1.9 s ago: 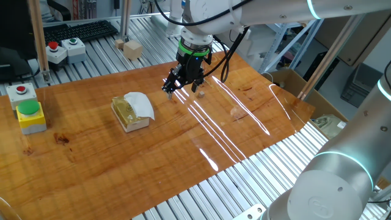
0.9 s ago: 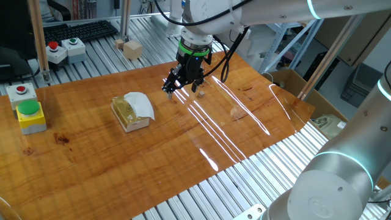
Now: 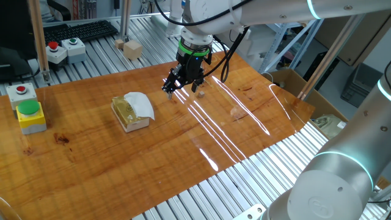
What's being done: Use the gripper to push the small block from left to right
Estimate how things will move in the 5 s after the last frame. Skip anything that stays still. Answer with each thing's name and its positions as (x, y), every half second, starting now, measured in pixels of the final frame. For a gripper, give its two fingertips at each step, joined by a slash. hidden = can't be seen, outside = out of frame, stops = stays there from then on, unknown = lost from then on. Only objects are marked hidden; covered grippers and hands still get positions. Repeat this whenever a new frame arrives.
gripper: (169, 99)/(192, 92) (168, 99)/(192, 92) (173, 102)/(188, 97) (178, 101)/(181, 100) (180, 101)/(180, 101) (184, 103)/(184, 103) (188, 107)/(188, 107) (193, 108)/(193, 108) (196, 105)/(196, 105) (199, 98)/(199, 98) (202, 94)/(202, 94)

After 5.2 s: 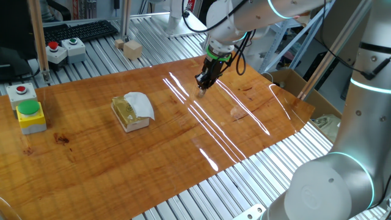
gripper: (202, 93)/(202, 93) (202, 94)/(202, 94) (202, 94)/(202, 94) (202, 94)/(202, 94) (202, 94)/(202, 94) (203, 94)/(203, 94) (205, 93)/(205, 93) (208, 91)/(208, 91) stops

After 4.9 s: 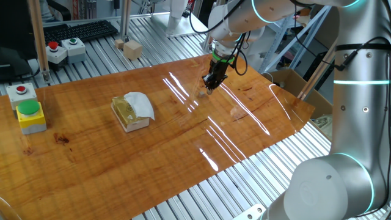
small wooden block: (201, 94) (201, 94) (201, 94) (201, 94) (199, 94) (198, 93) (198, 93) (198, 93) (197, 93) (194, 94) (191, 94)
gripper: (209, 93)/(209, 93) (209, 94)/(209, 94) (208, 95)/(208, 95) (206, 97)/(206, 97) (203, 96)/(203, 96) (205, 94)/(205, 94) (205, 92)/(205, 92) (204, 92)/(204, 92) (203, 93)/(203, 93) (199, 94)/(199, 94) (196, 94)/(196, 94)

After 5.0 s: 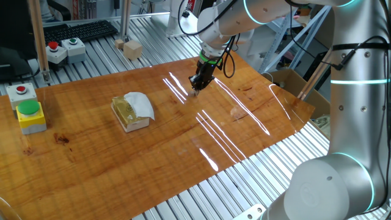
gripper: (195, 94)/(195, 94) (194, 93)/(194, 93) (204, 90)/(204, 90) (220, 83)/(220, 83) (218, 80)/(218, 80) (206, 81)/(206, 81) (200, 88)/(200, 88) (198, 92)/(198, 92) stops

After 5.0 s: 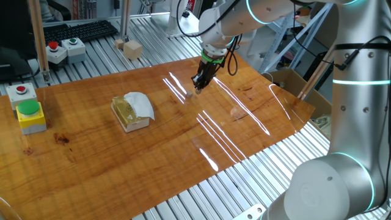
small wooden block: (189, 94) (189, 94) (189, 94) (185, 96) (178, 98) (172, 100) (164, 103) stops
gripper: (198, 93)/(198, 93) (196, 94)/(196, 94) (193, 96)/(193, 96) (188, 97)/(188, 97) (182, 99)/(182, 99) (175, 102)/(175, 102) (168, 105)/(168, 105) (167, 104)/(167, 104) (178, 101)/(178, 101) (189, 99)/(189, 99) (193, 100)/(193, 100)

